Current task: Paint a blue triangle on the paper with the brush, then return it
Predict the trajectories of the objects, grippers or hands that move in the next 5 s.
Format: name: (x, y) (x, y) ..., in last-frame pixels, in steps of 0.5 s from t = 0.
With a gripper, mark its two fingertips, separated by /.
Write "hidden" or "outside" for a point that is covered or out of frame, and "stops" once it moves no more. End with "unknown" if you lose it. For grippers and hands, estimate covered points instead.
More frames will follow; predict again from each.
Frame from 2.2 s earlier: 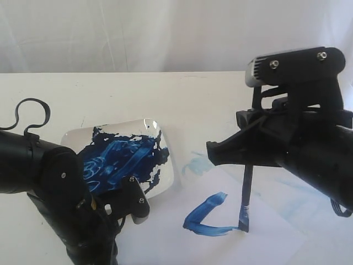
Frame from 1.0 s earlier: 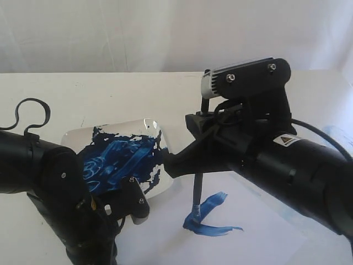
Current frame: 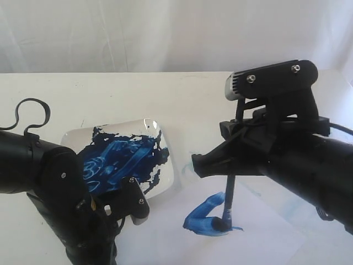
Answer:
black paintbrush: (234, 155) (264, 141) (249, 131) (234, 121) (231, 128) (236, 138) (244, 144) (255, 142) (256, 130) (248, 103) (243, 86)
robot's left gripper: (145, 230)/(146, 232) (145, 230)/(146, 232) (145, 230)/(146, 232) (145, 230)/(146, 232) (144, 230)/(145, 233) (144, 231)/(145, 233) (143, 232)/(144, 234) (143, 233)/(144, 235) (143, 234)/(144, 236) stops
robot's right gripper: (227, 128)/(234, 126) (254, 112)/(262, 110) (246, 90)/(254, 88) (226, 94)/(233, 92) (224, 102)/(231, 100) (232, 116)/(239, 114) (242, 119)/(249, 117) (251, 118)/(259, 117) (248, 111)/(255, 109) (235, 60)/(243, 58) (243, 62)/(249, 61)

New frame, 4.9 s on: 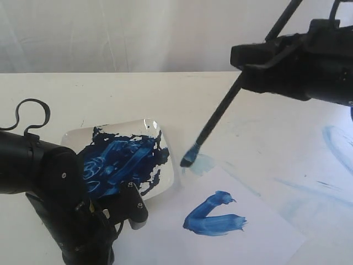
black paintbrush: (242, 82) (247, 103) (251, 121) (251, 127) (254, 132) (261, 135) (273, 143) (285, 150) (290, 148) (291, 143) (288, 131)
robot's left gripper: (142, 236)/(143, 239) (142, 237)/(143, 239) (142, 237)/(143, 239) (142, 237)/(143, 239) (142, 237)/(143, 239) (142, 237)/(143, 239) (142, 237)/(143, 239) (142, 237)/(143, 239) (142, 237)/(143, 239) (142, 237)/(143, 239) (134, 212)/(135, 215)
robot's right gripper: (234, 55)/(240, 54) (242, 68)/(248, 67) (245, 92)/(251, 90) (240, 105)/(245, 104) (243, 112)/(249, 110) (255, 115)/(260, 114) (263, 125)/(268, 123) (273, 134)/(279, 132) (278, 126)/(284, 123) (279, 121)/(285, 118) (279, 120)/(285, 118)

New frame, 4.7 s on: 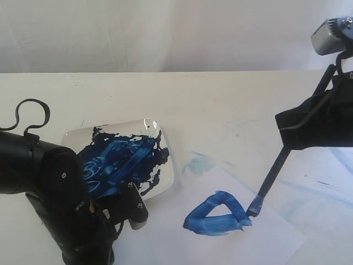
black paintbrush: (292, 140) (285, 125) (279, 110) (207, 95) (151, 110) (144, 130) (144, 138) (143, 147) stops
robot's left gripper: (142, 237)/(143, 239) (125, 164)/(126, 167) (6, 52)/(8, 54) outside outside outside outside outside outside outside outside
robot's right gripper: (279, 121)/(285, 118) (279, 119)/(285, 117) (280, 108)/(287, 107) (221, 51)/(226, 54) (185, 81)/(187, 85) (171, 116)/(173, 120) (171, 128)/(173, 133) (170, 122)/(178, 138) (166, 98)/(167, 98) (202, 79)/(202, 79) (253, 82)/(253, 82)

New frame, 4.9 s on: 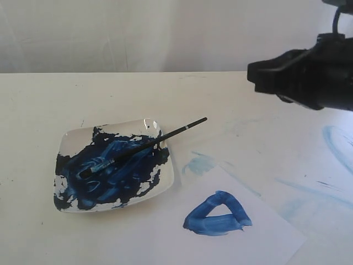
robot's left gripper: outside (10, 204)/(12, 206) (11, 204)/(13, 206) outside outside outside outside stops
robot's right gripper: (250, 71)/(251, 71) (263, 89)/(263, 89) (264, 89)/(264, 88) (264, 88)/(264, 88) (265, 88)/(265, 88) (265, 88)/(265, 88) (265, 88)/(265, 88) (265, 88)/(265, 88) (293, 61)/(293, 61) outside outside

